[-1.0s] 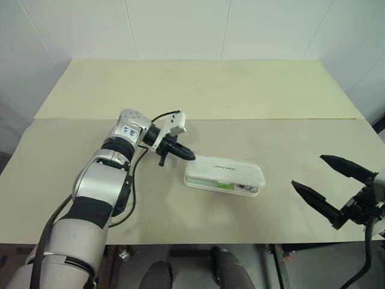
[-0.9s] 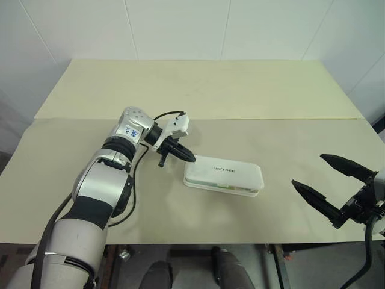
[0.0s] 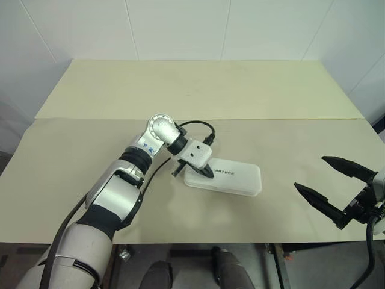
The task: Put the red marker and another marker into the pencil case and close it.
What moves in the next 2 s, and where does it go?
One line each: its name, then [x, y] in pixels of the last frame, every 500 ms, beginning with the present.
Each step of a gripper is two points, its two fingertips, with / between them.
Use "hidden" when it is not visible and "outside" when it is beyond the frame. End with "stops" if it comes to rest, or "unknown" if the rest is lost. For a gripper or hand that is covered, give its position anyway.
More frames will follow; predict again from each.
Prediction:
left gripper: [214, 176]/[212, 178] [212, 170]/[211, 172] [210, 161]/[208, 164] [197, 146]/[196, 152] [180, 134]/[180, 149]
right gripper: [322, 158]/[294, 184] [319, 160]/[295, 189] [314, 164]/[296, 195] [312, 158]/[297, 191] [308, 149]/[294, 181]

